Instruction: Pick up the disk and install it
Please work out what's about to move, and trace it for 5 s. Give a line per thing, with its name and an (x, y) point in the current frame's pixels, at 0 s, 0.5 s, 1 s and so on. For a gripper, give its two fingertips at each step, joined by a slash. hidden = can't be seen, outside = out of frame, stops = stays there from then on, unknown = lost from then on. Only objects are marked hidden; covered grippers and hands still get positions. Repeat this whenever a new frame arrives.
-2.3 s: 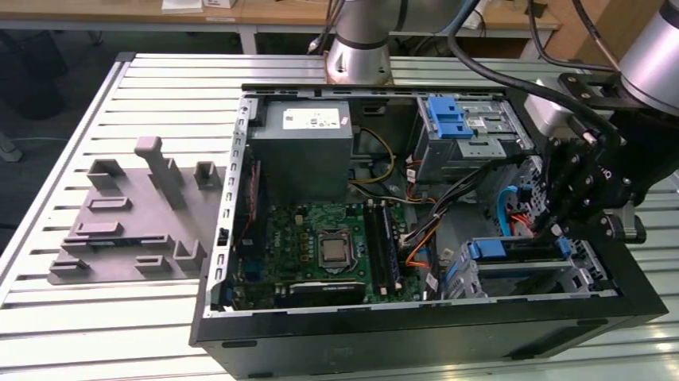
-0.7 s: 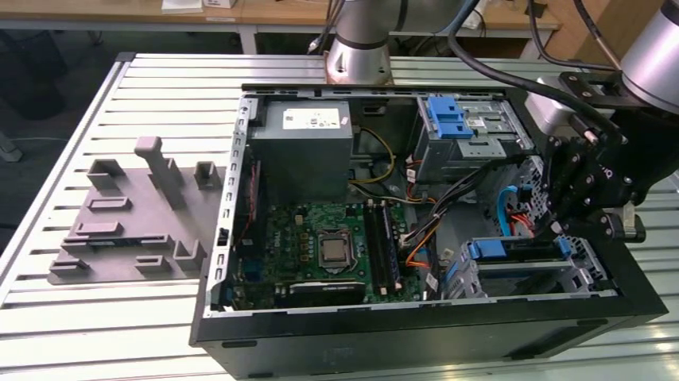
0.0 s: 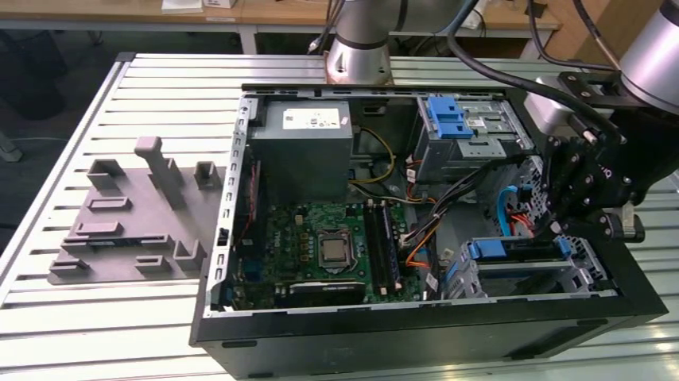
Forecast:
black robot gripper: (540, 241)/(534, 229) (539, 241)/(532, 229) (537, 241)/(531, 228) (536, 240)/(529, 228) (534, 240)/(528, 227) (533, 239)/(526, 226) (532, 237)/(525, 224) (529, 234)/(523, 221) (527, 231)/(522, 218) (526, 226)/(521, 214) (525, 221)/(520, 208)

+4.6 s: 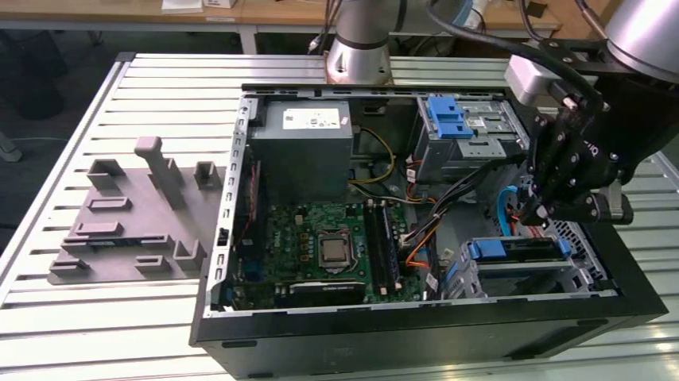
black robot gripper: (526, 225)/(521, 213) (524, 220)/(520, 207) (523, 214)/(518, 200) (522, 208)/(518, 194) (522, 202)/(517, 188) (521, 195)/(517, 182) (521, 191)/(516, 177) (520, 192)/(516, 178) (519, 193)/(515, 179) (517, 195)/(512, 182) (515, 199)/(511, 185)

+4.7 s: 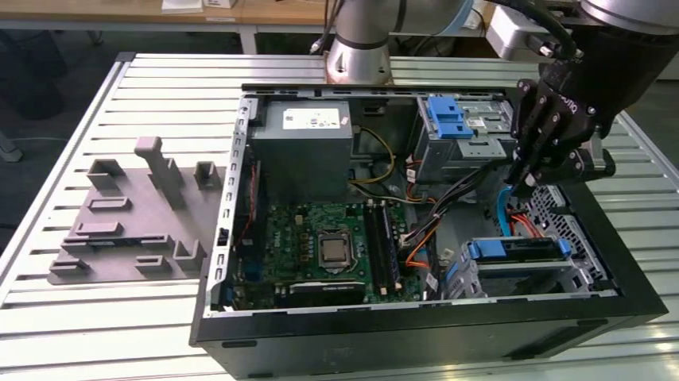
black robot gripper: (516, 197)/(511, 183) (515, 200)/(511, 186) (514, 202)/(510, 188) (513, 201)/(509, 188) (512, 200)/(507, 188) (511, 202)/(507, 191) (511, 207)/(507, 196) (511, 209)/(507, 198) stops

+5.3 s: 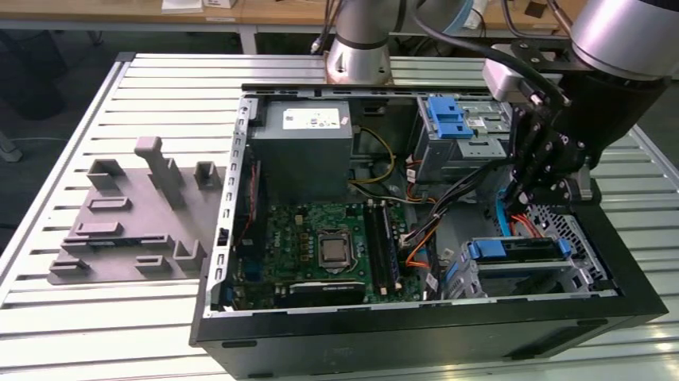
black robot gripper: (511, 213)/(507, 203) (511, 218)/(507, 209) (511, 223)/(507, 214) (511, 226)/(508, 218) (511, 230)/(508, 221) (511, 230)/(508, 221) (511, 229)/(508, 221) (511, 229)/(508, 220) (511, 227)/(507, 219) (508, 222)/(505, 213) (507, 221)/(504, 213)

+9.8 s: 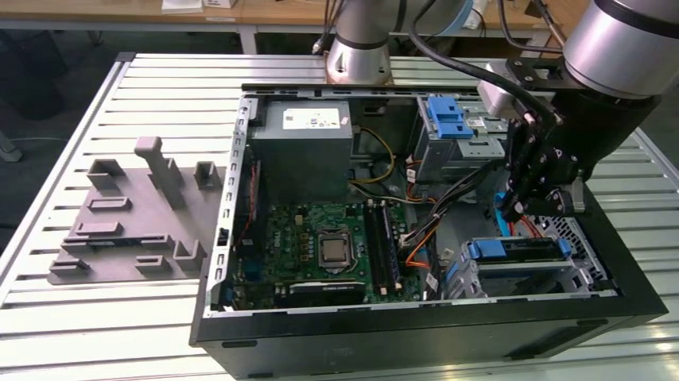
black robot gripper: (506, 220)/(503, 212) (507, 223)/(504, 214) (508, 225)/(505, 217) (509, 228)/(506, 220) (510, 232)/(507, 224) (512, 236)/(509, 227) (513, 237)/(510, 229) (514, 240)/(511, 231) (516, 243)/(513, 234) stops

